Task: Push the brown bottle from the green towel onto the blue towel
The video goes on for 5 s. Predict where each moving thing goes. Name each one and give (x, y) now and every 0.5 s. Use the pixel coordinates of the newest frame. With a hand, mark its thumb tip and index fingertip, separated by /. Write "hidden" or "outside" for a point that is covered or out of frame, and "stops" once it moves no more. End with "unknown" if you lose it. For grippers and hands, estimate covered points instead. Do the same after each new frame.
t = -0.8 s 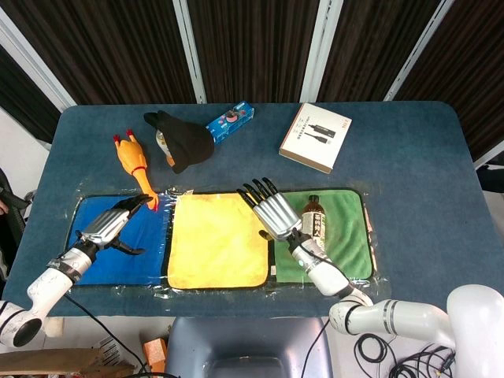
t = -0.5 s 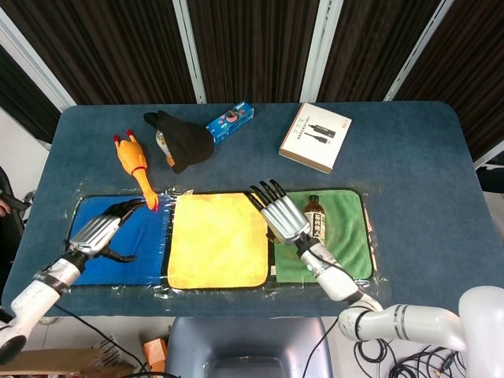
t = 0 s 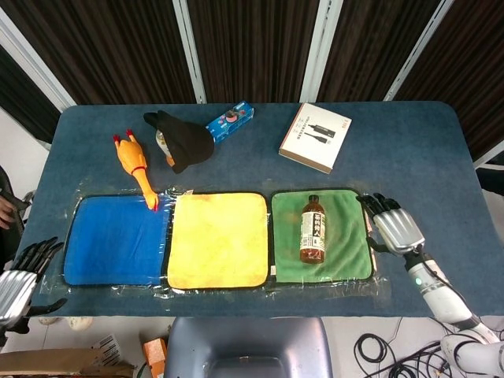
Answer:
brown tea bottle: (313, 230) (313, 230) (313, 230) (308, 230) (298, 230) (286, 232) (283, 239) (285, 238) (272, 243) (257, 249) (251, 251)
left robot hand: (67, 300)/(64, 243) (73, 309)/(72, 256) (72, 309)/(71, 256) (72, 309)/(71, 256) (70, 309)/(69, 255) (67, 309)/(65, 255) (64, 309)/(61, 255) (64, 309)/(61, 256) (62, 311)/(58, 257) stops
right robot hand: (367, 238)/(356, 198) (361, 246)/(360, 207) (337, 246)/(333, 213) (328, 241)/(325, 209) (315, 234)/(313, 202) (299, 233)/(297, 201) (291, 239)/(288, 206) (308, 256)/(303, 221) (293, 260)/(286, 227) (284, 272)/(275, 236) (290, 287)/(277, 261)

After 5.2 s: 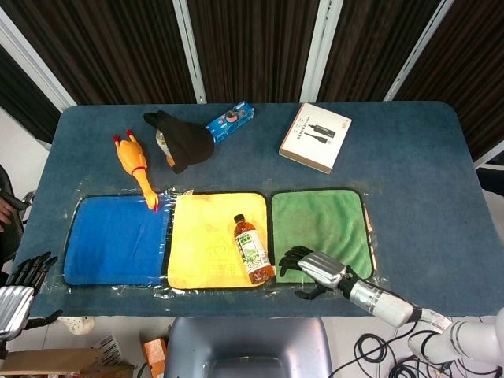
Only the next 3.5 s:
brown tea bottle: (252, 250) (243, 253) (221, 258) (195, 265) (169, 271) (139, 279) (127, 282) (128, 282)
left robot hand: (62, 311)/(58, 257) (61, 312)/(57, 257) (60, 311)/(55, 257) (57, 309)/(50, 256) (54, 309)/(46, 256) (48, 309)/(38, 256) (45, 311)/(34, 257) (61, 302)/(48, 248)
right robot hand: (295, 292)/(281, 276) (278, 291)/(263, 273) (255, 293)/(238, 273) (230, 298)/(212, 278) (204, 299)/(184, 278) (178, 300)/(159, 274) (182, 293)/(162, 269) (319, 274)/(306, 236)

